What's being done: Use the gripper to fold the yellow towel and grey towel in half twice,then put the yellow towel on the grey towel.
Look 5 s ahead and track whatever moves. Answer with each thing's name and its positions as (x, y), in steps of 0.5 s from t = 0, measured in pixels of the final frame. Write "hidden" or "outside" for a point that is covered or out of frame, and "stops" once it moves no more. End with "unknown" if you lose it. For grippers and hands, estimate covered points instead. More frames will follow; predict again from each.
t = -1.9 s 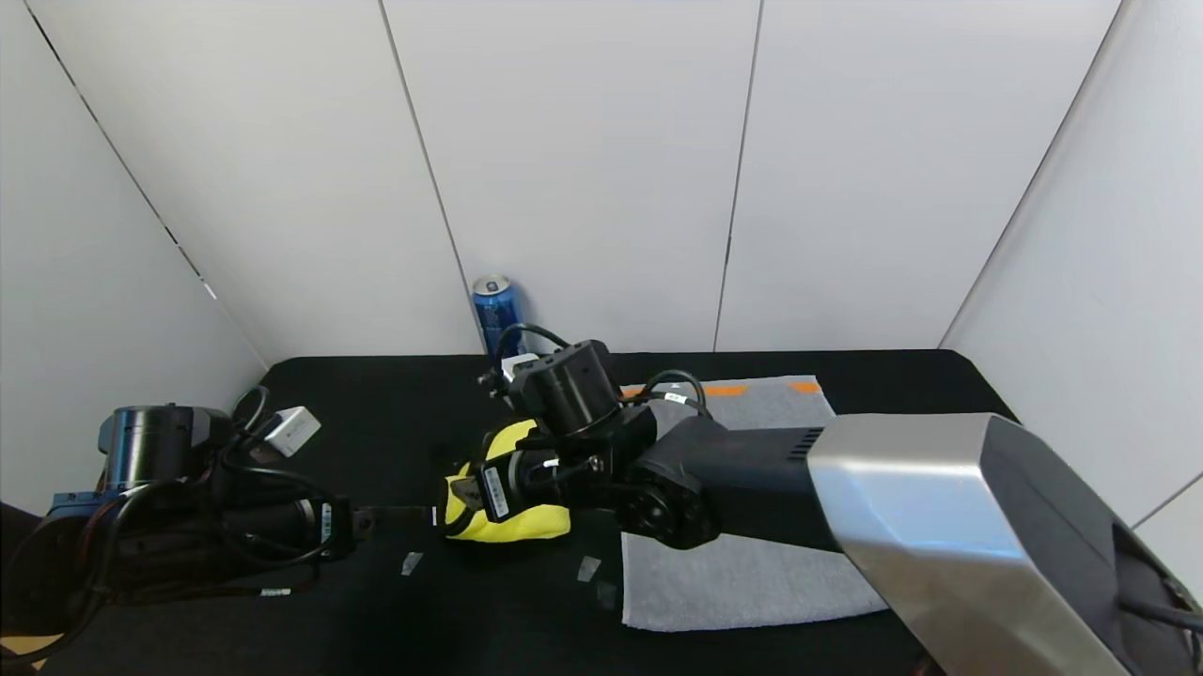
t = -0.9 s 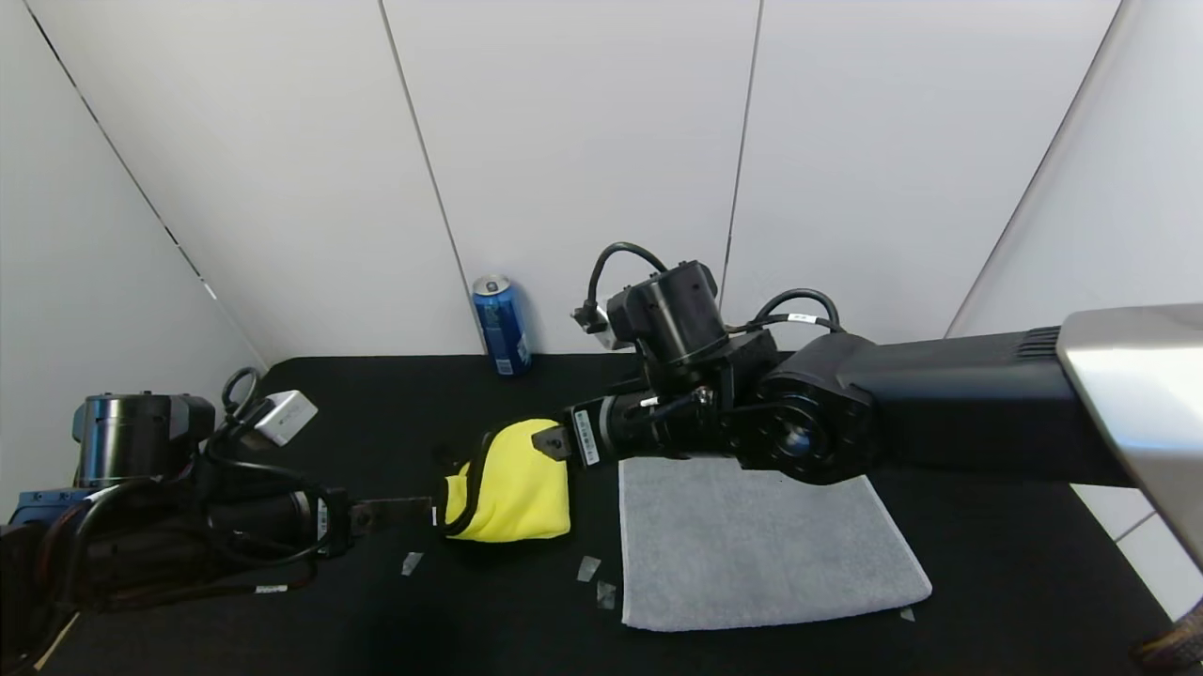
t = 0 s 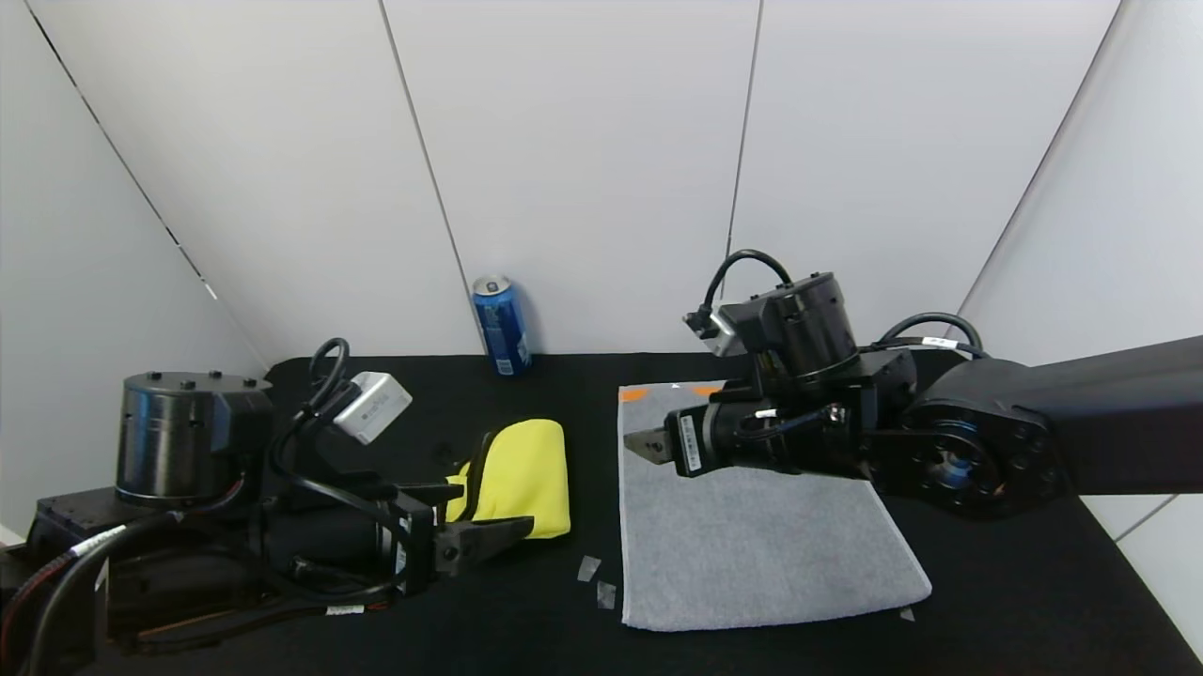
robot's left gripper: (477, 513) (537, 564) (581, 619) (628, 657) (650, 632) (644, 617) (638, 618) (645, 615) stops
robot's right gripper: (686, 430) (796, 450) (894, 487) (933, 508) (940, 538) (941, 558) stops

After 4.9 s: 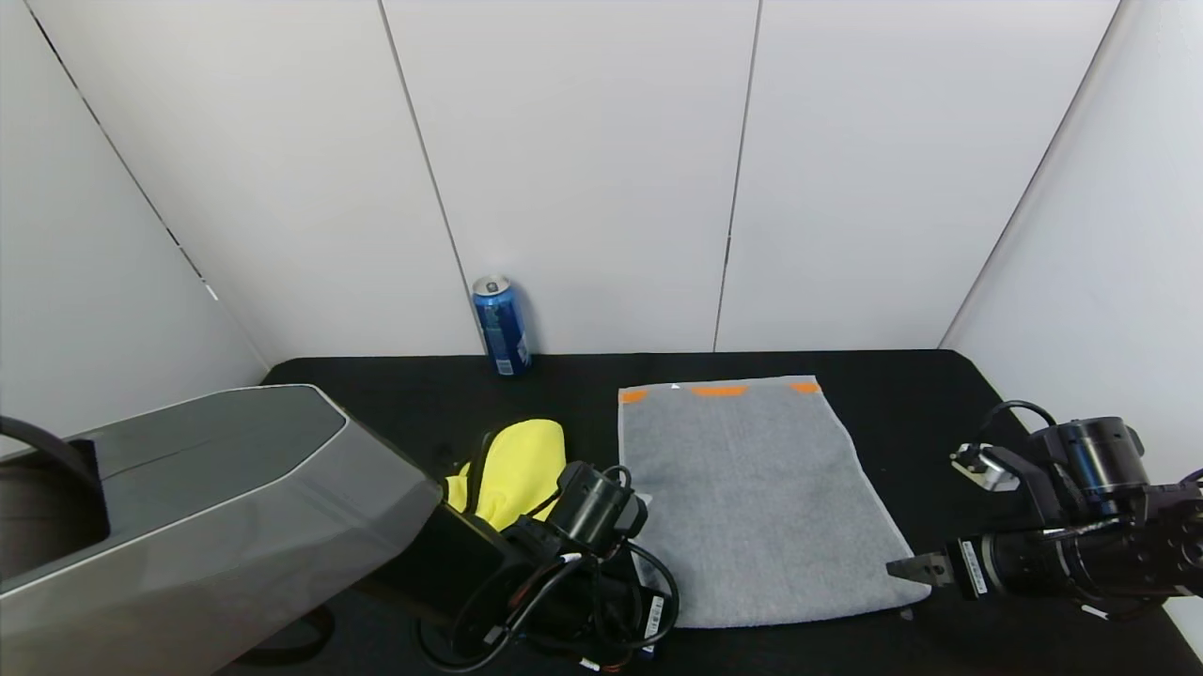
grey towel with orange marks: (752, 507) (752, 507) (752, 507) (752, 507) (752, 507) (752, 507) (752, 507) (751, 507) (748, 509) (750, 523) (752, 537)
robot's left gripper: (648, 619) (648, 620) (648, 622) (648, 621) (648, 622) (648, 623) (648, 623) (648, 623) (647, 624) (631, 647) (611, 661)
robot's right gripper: (940, 566) (938, 571) (900, 566) (889, 574) (897, 576) (896, 572) (888, 578) (889, 578) (891, 577) (904, 584) (935, 594)

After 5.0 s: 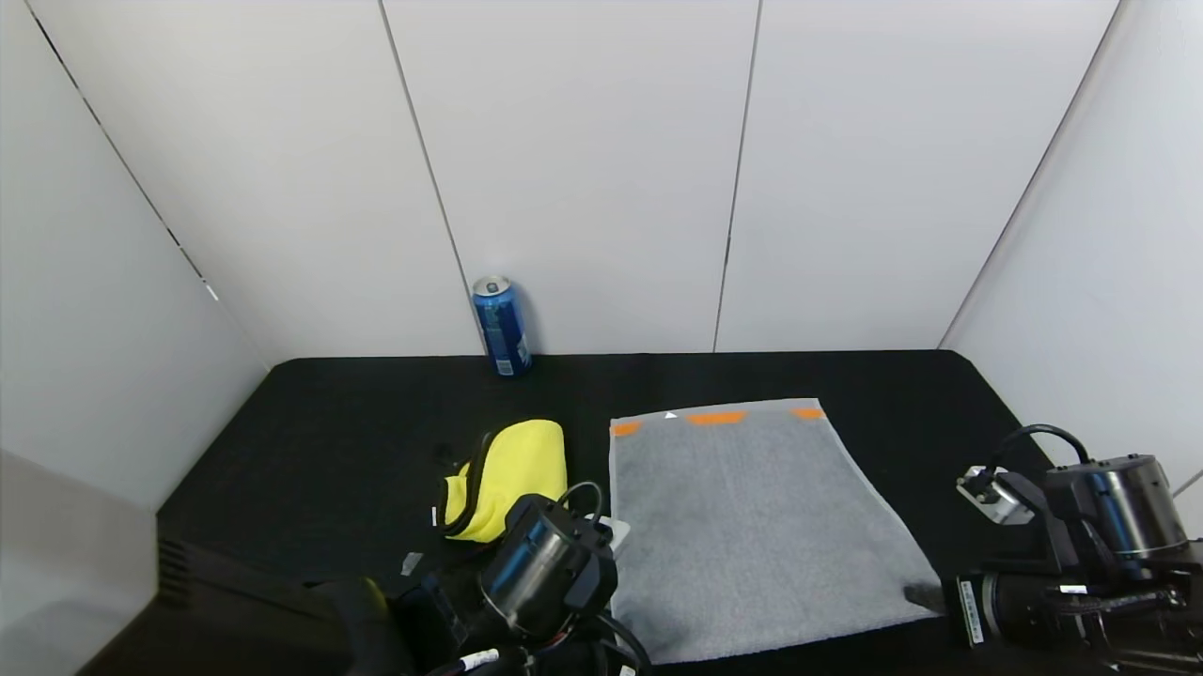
grey towel with orange marks: (752, 537) (747, 523) (743, 509) (737, 498) stops
robot's left gripper: (611, 661) (602, 674) (608, 637) (609, 565) (612, 532) (619, 508) (621, 501) (618, 491) (613, 478) (596, 479) (576, 491)
robot's right gripper: (935, 594) (957, 599) (940, 552) (908, 514) (868, 490) (846, 478) (849, 470) (845, 460) (867, 448) (896, 458) (899, 486)

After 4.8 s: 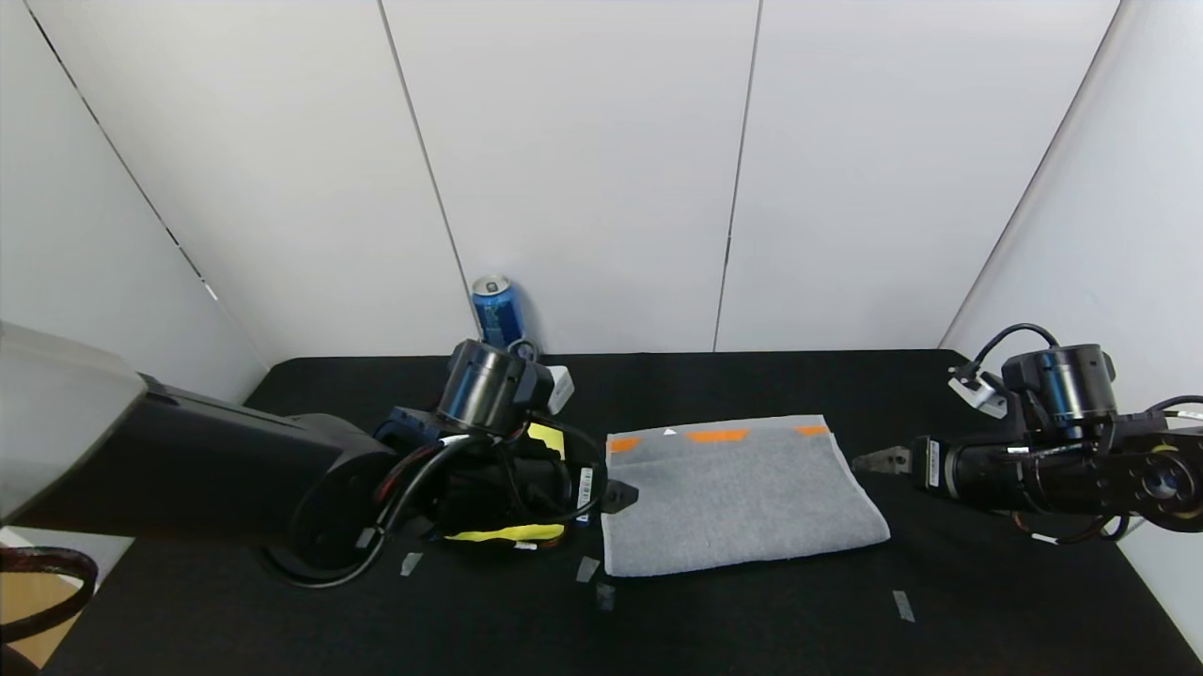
grey towel with orange marks: (735, 498) (735, 498) (735, 498) (735, 498) (735, 498) (736, 497) (742, 494) (748, 492) (760, 489) (764, 489) (741, 493)
robot's right gripper: (905, 480) (883, 491) (863, 508) (856, 508) (857, 507) (852, 510) (851, 512) (864, 492) (908, 474) (892, 469) (830, 473)

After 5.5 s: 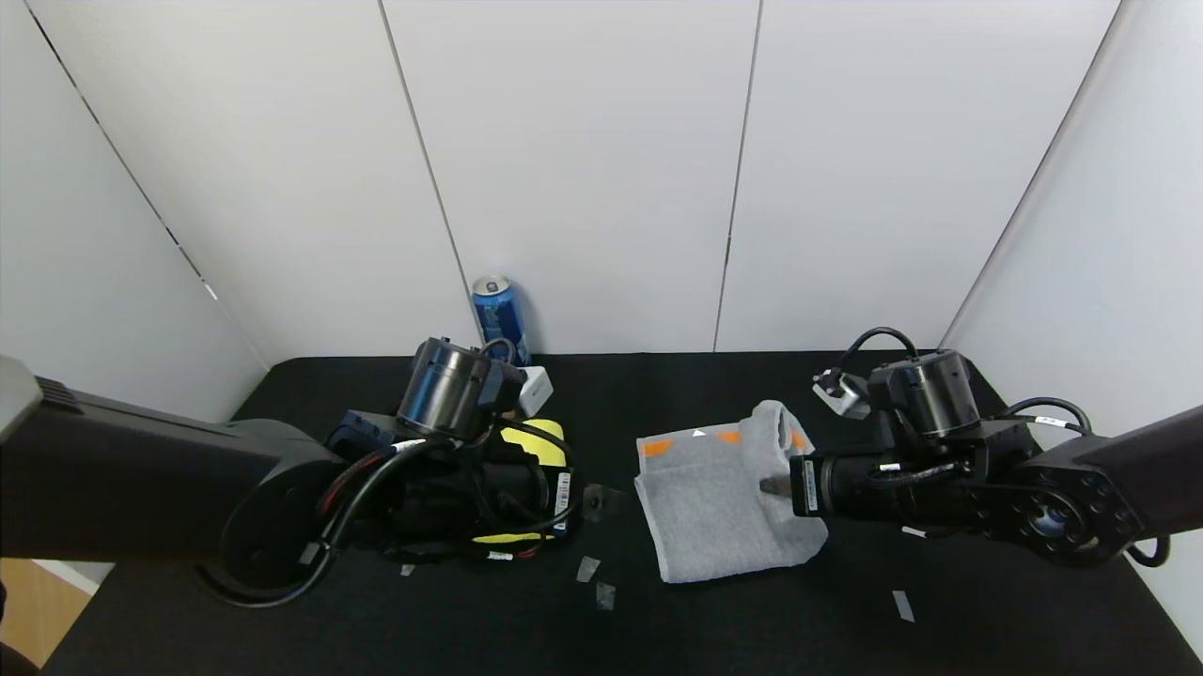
robot's right gripper: (781, 488) (746, 488) (721, 492) (706, 499) (695, 504) (684, 494) (750, 445) (788, 430) (760, 447) (732, 439) (683, 438)

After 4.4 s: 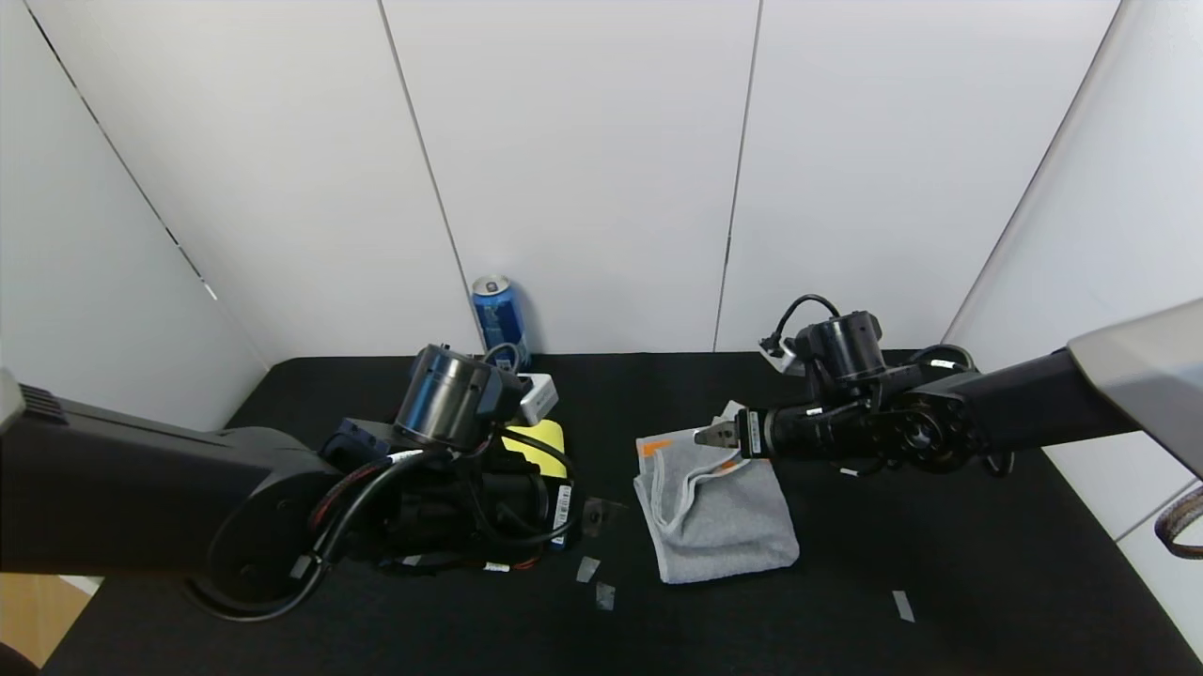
robot's left gripper: (565, 503) (565, 500) (564, 499) (566, 500) (554, 487) (478, 449) (415, 472) (424, 512) (434, 525) (449, 522) (459, 525)
robot's right gripper: (740, 441) (694, 439) (668, 446) (649, 423) (632, 426) (602, 447) (573, 478) (555, 487) (552, 497) (554, 503) (549, 514)

